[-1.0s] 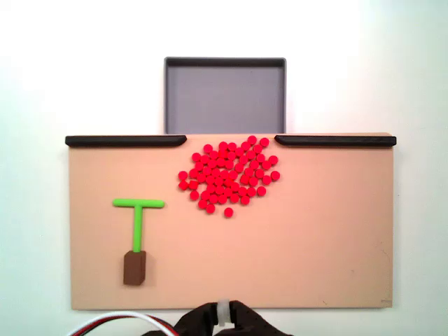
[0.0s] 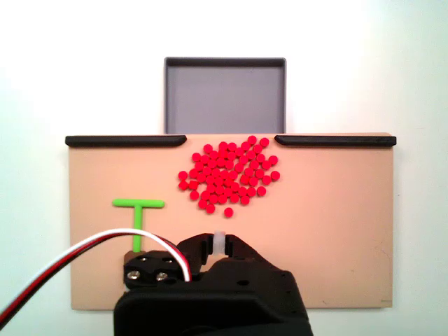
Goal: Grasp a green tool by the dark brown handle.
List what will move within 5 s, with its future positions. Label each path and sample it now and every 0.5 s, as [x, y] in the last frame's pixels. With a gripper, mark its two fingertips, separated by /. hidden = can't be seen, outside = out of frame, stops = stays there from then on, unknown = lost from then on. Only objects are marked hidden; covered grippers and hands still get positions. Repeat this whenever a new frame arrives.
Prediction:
black robot gripper: [216, 234]/[223, 234] [195, 251]/[202, 250] [174, 268]/[181, 266] [156, 281]/[162, 280] [140, 293]/[146, 291] [132, 297]/[137, 295] [115, 295]/[137, 294] [107, 292]/[141, 293] [108, 286]/[145, 287] [111, 278]/[147, 278] [115, 272]/[149, 272]

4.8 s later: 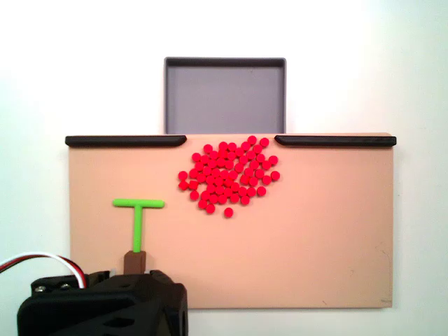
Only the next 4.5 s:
green T-shaped tool with brown handle: [137, 242] [137, 242] [137, 242] [139, 241] [142, 240] [137, 239] [176, 252] [238, 255] [268, 258] [258, 258]
black robot gripper: [113, 272]/[148, 272] [117, 273]/[150, 274] [118, 268]/[151, 270] [123, 267]/[152, 268] [127, 265]/[153, 265] [123, 265]/[145, 265] [165, 282]/[191, 280] [227, 284]/[254, 283] [256, 285]/[282, 286] [246, 284]/[272, 285]

